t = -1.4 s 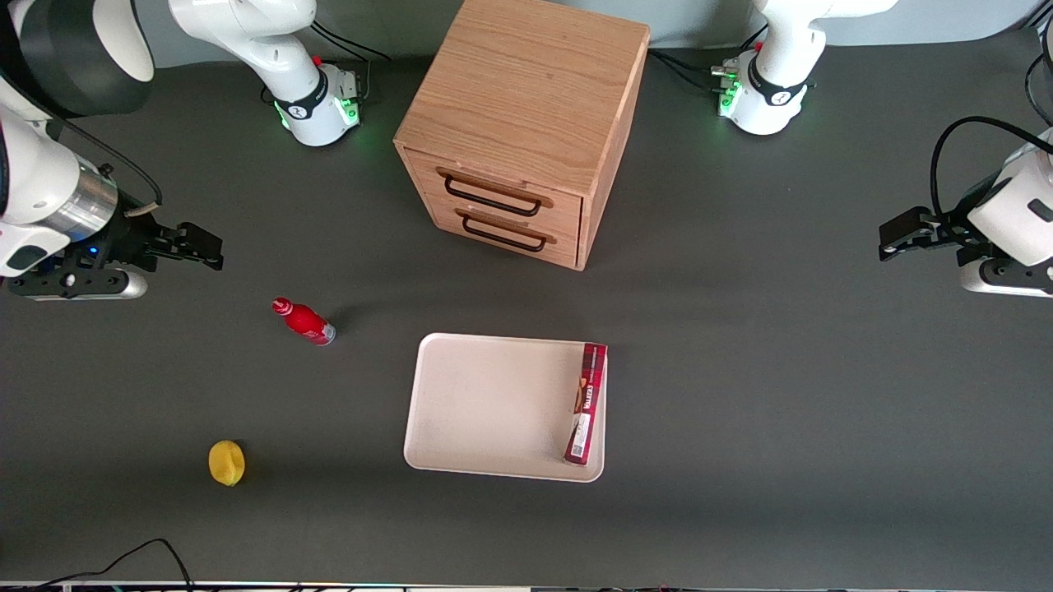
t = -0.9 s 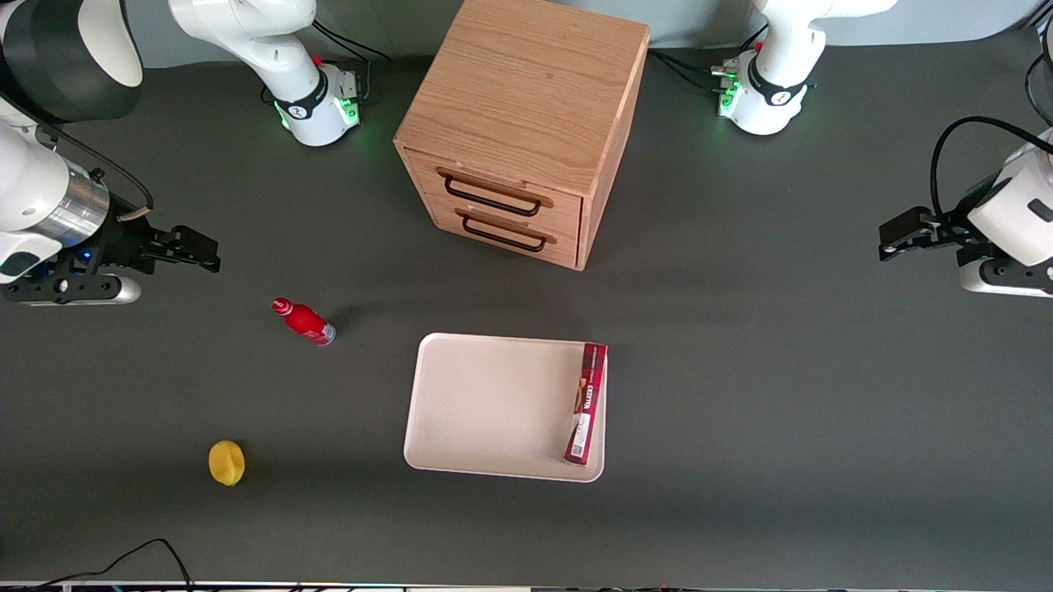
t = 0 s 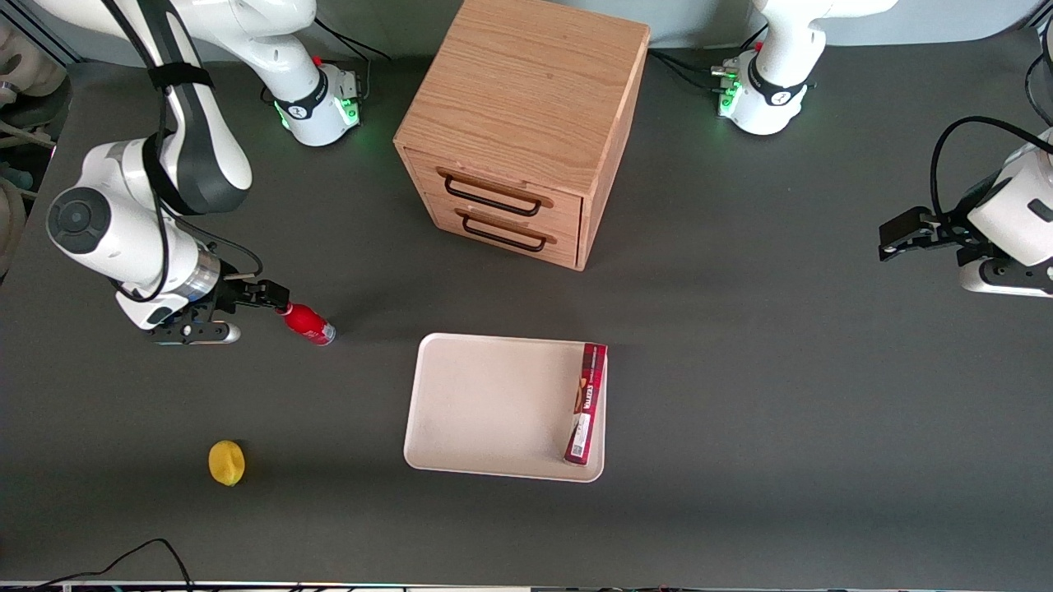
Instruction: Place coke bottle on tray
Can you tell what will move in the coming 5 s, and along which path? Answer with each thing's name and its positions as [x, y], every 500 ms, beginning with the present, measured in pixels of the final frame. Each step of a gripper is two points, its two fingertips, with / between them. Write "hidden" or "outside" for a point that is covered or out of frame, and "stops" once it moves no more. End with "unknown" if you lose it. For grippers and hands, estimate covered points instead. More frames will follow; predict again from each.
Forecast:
red coke bottle: [304, 322] [304, 322] [304, 322] [286, 314] [243, 294] [248, 304] [315, 353] [383, 403] [421, 431] stops
gripper: [237, 309]/[285, 308] [260, 309]/[300, 307] [275, 308]/[291, 307] [272, 305]/[287, 304] [204, 268]/[223, 267] [186, 295]/[206, 297] [318, 360]/[336, 363] [383, 409]/[400, 414] [401, 412]/[417, 416] [383, 411]/[422, 423] [253, 359]/[306, 373]

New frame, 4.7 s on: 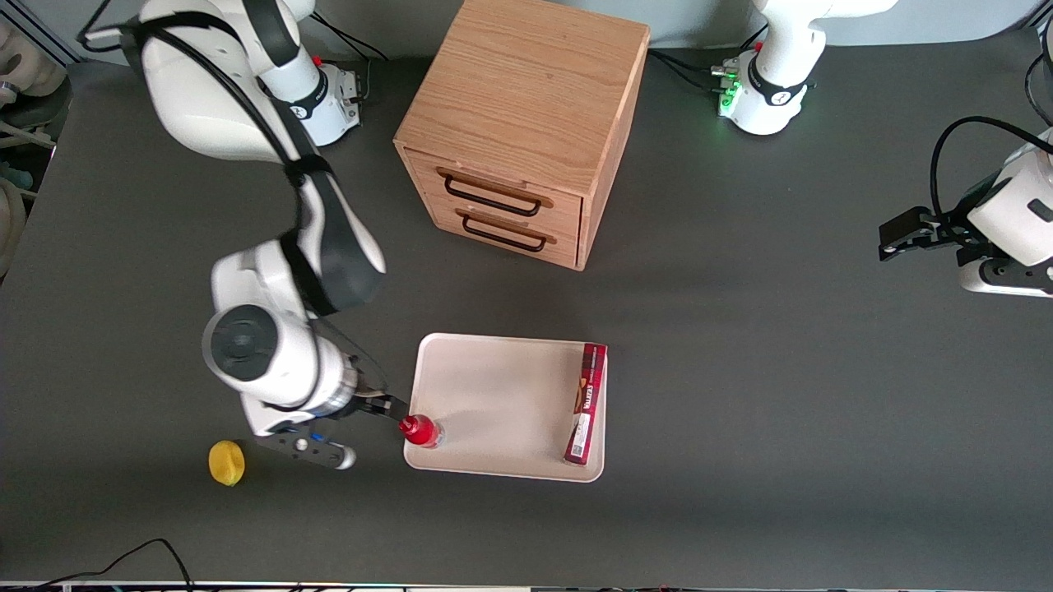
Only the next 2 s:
gripper: [346, 398]/[396, 413] [201, 322]/[254, 332] [151, 254]/[201, 262] [152, 245]/[205, 252] [129, 226]/[187, 232]

